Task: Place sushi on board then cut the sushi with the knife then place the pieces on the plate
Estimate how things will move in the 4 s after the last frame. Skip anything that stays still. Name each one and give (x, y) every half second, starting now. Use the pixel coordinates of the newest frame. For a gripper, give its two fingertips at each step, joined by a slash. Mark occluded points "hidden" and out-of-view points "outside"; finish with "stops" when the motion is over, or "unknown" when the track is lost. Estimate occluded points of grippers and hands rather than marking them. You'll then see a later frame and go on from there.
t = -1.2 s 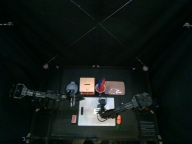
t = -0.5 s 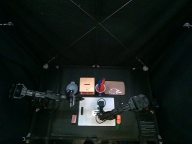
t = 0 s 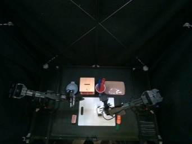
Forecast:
right gripper: (99, 113)/(98, 108) (105, 98)/(103, 94) (112, 83)/(108, 80) (108, 77)/(105, 75) (105, 79)/(102, 78) (105, 82)/(101, 81) (104, 83)/(102, 82) stops

